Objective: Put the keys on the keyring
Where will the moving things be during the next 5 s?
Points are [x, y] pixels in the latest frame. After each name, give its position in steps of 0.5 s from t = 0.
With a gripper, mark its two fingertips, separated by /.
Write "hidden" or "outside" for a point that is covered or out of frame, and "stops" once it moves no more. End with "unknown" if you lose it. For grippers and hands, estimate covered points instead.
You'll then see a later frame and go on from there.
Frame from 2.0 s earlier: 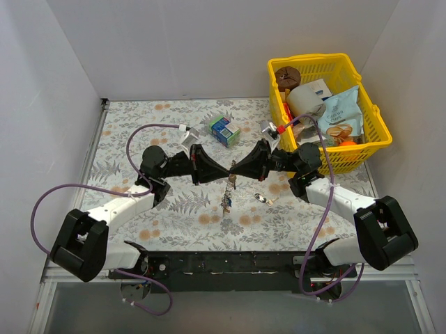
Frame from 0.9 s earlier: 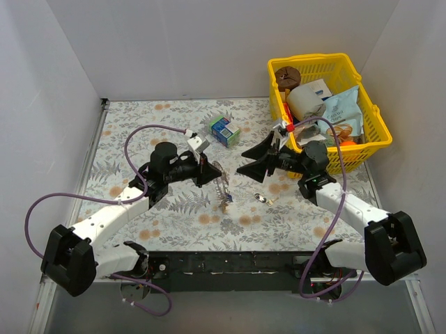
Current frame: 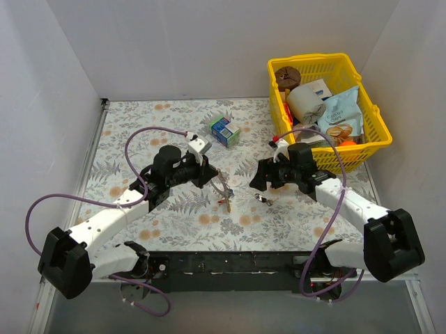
large metal keyring with tagged keys: [222, 189] [222, 189] [222, 189] [222, 190] [222, 190] [222, 191] [222, 191] [221, 194] [221, 196] stops
key with black tag: [264, 200] [264, 200] [264, 200] [264, 199] [264, 199] [263, 198] [261, 196] [253, 193] [244, 190] [236, 186] [229, 186]
robot's left gripper: [218, 171]/[219, 172] [217, 173]/[218, 174] [218, 174]/[219, 175] [219, 175]/[220, 176] [219, 175]/[220, 176] [219, 175]/[220, 176] [218, 177]/[219, 178] [218, 181]/[219, 182] stops
robot's right gripper: [250, 184]/[264, 179] [258, 193]/[271, 190] [262, 197]/[269, 195] [263, 197]/[267, 196] [265, 200]/[268, 200] [266, 200]/[266, 200] [262, 194]/[262, 194] [245, 180]/[245, 180] [242, 181]/[242, 181] [237, 180]/[237, 180] [230, 181]/[230, 181]

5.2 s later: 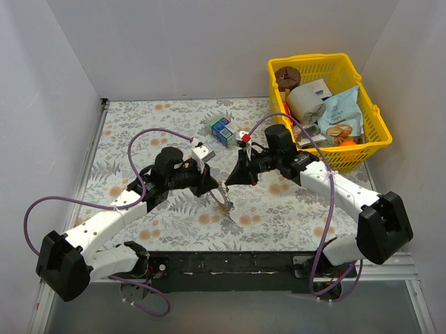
robot's right gripper: [225, 182]/[225, 182] [222, 184]/[222, 184] [220, 183]/[220, 183] [219, 184]/[219, 184] [219, 184]/[219, 184] [219, 179]/[219, 179] [220, 179]/[220, 179] [220, 180]/[220, 180] [220, 182]/[220, 182] [221, 186]/[221, 182] [225, 184]/[225, 168]

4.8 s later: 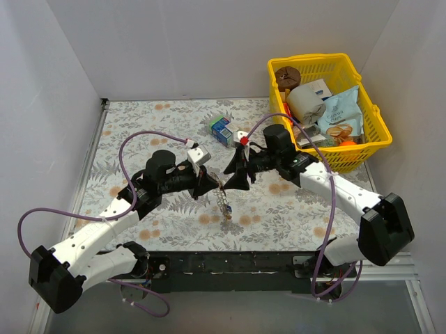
large metal keyring with tagged keys: [222, 197] [222, 196] [224, 195] [224, 195] [225, 196] [231, 199] [231, 203] [233, 205] stops
key with black tag: [223, 191] [225, 190] [227, 189] [229, 188] [228, 189] [235, 192] [238, 195] [239, 198] stops
robot's left gripper: [218, 184]/[219, 185] [220, 182]/[221, 183] [222, 181]/[222, 182] [223, 180]/[223, 182] [222, 182]/[222, 183] [216, 175]/[227, 196] [222, 178]/[232, 198] [230, 186]/[234, 198] [232, 186]/[235, 195] [233, 185]/[235, 192] [233, 191]/[234, 196]
robot's right gripper: [223, 186]/[223, 173] [226, 179]/[226, 168] [225, 183]/[223, 175] [223, 181]/[223, 181] [223, 181]/[223, 181] [230, 185]/[230, 185] [234, 188]/[234, 188] [235, 191]/[235, 191] [233, 194]/[233, 194] stops

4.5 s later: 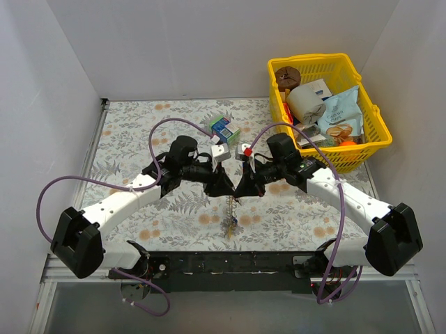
robot's right gripper: [233, 195]/[233, 195] [233, 197]/[233, 197] [236, 195]/[236, 195] [236, 198]/[236, 192] [237, 192]/[241, 179] [241, 190]/[245, 180] [241, 193]/[243, 183] [241, 193]/[242, 184] [240, 195]/[240, 187] [239, 196]/[239, 192] [238, 194]/[238, 194]

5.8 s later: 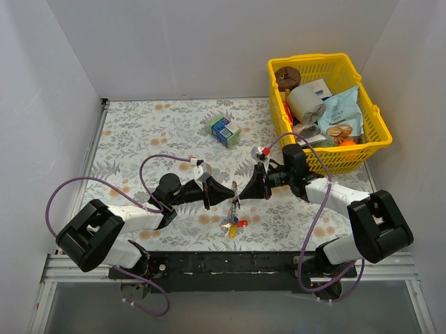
large metal keyring with tagged keys: [234, 207] [234, 207] [234, 208] [234, 209] [234, 209] [234, 209] [233, 209] [233, 208] [233, 209] [230, 212] [228, 215]
robot's left gripper: [235, 193]/[235, 194] [235, 193]/[236, 194] [235, 193]/[236, 194] [235, 194]/[236, 195] [235, 194]/[236, 195] [236, 194]/[236, 195] [235, 194]/[236, 195] [233, 184]/[239, 202] [234, 177]/[240, 194] [237, 187]/[239, 198] [238, 190]/[239, 196]
robot's right gripper: [239, 196]/[239, 196] [237, 197]/[237, 197] [236, 199]/[236, 199] [238, 197]/[240, 185] [238, 197]/[238, 189] [237, 197]/[237, 194] [236, 197]/[236, 197] [236, 193]/[236, 193] [235, 195]/[235, 195] [240, 195]/[240, 195] [241, 197]/[241, 197]

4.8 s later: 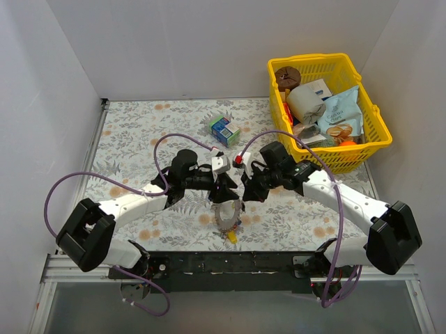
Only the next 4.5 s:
large metal keyring with tagged keys: [227, 214] [229, 214] [230, 213] [232, 212] [233, 211] [234, 209] [235, 208] [236, 206] stops
robot's right gripper: [242, 199]/[242, 199] [241, 196]/[241, 196] [242, 196]/[242, 196] [243, 195]/[243, 195] [244, 193]/[244, 193] [245, 191]/[245, 191] [241, 194]/[243, 188] [245, 190]/[250, 180] [242, 196]/[244, 187] [242, 193]/[242, 192]

